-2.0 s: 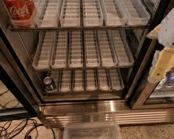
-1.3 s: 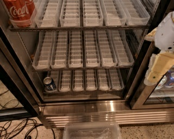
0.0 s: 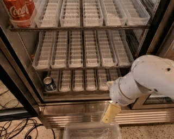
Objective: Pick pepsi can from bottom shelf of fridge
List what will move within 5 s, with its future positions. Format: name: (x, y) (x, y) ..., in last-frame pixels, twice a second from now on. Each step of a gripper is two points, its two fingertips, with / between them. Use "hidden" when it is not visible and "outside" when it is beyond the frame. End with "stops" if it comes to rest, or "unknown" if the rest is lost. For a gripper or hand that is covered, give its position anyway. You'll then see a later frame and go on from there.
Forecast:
robot gripper: (107, 83)/(103, 123) (106, 83)/(100, 122) (101, 85)/(93, 121) (95, 87)/(84, 121) (90, 87)/(78, 120) (86, 88)/(72, 119) (77, 93)/(62, 123) (71, 95)/(53, 125) (64, 98)/(47, 128) (64, 98)/(45, 127) (58, 97)/(37, 126)

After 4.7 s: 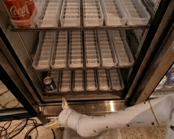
robot gripper: (63, 98)/(44, 127) (56, 97)/(33, 125) (54, 95)/(29, 122) (58, 94)/(30, 118) (66, 95)/(35, 112) (62, 94)/(37, 108) (60, 91)/(37, 105) (59, 88)/(38, 100) (58, 86)/(40, 95) (57, 85)/(40, 94) (56, 85)/(40, 92)

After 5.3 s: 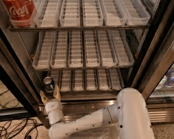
blue pepsi can: (50, 84) (50, 84) (50, 84) (50, 84) (50, 84) (50, 84) (50, 84) (49, 84) (48, 84) stops
robot gripper: (57, 85)/(41, 91) (57, 84)/(42, 90) (57, 83)/(42, 89) (57, 83)/(43, 87) (57, 81)/(42, 85) (56, 81)/(43, 84) (55, 80)/(43, 84) (55, 80)/(43, 84) (54, 80)/(41, 84) stops

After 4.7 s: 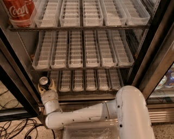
blue pepsi can: (46, 84) (48, 83) (50, 84) (54, 86) (57, 87) (62, 86) (62, 87) (62, 89) (63, 90) (64, 92) (65, 94)
robot gripper: (52, 79)/(39, 84) (54, 79)/(41, 84) (57, 80)/(44, 85) (60, 81)/(47, 87) (63, 83)/(50, 90) (67, 81)/(55, 88) (67, 82)/(55, 89) (66, 83)/(55, 91) (67, 85)/(56, 93) (67, 86)/(56, 94) (66, 88)/(58, 97)

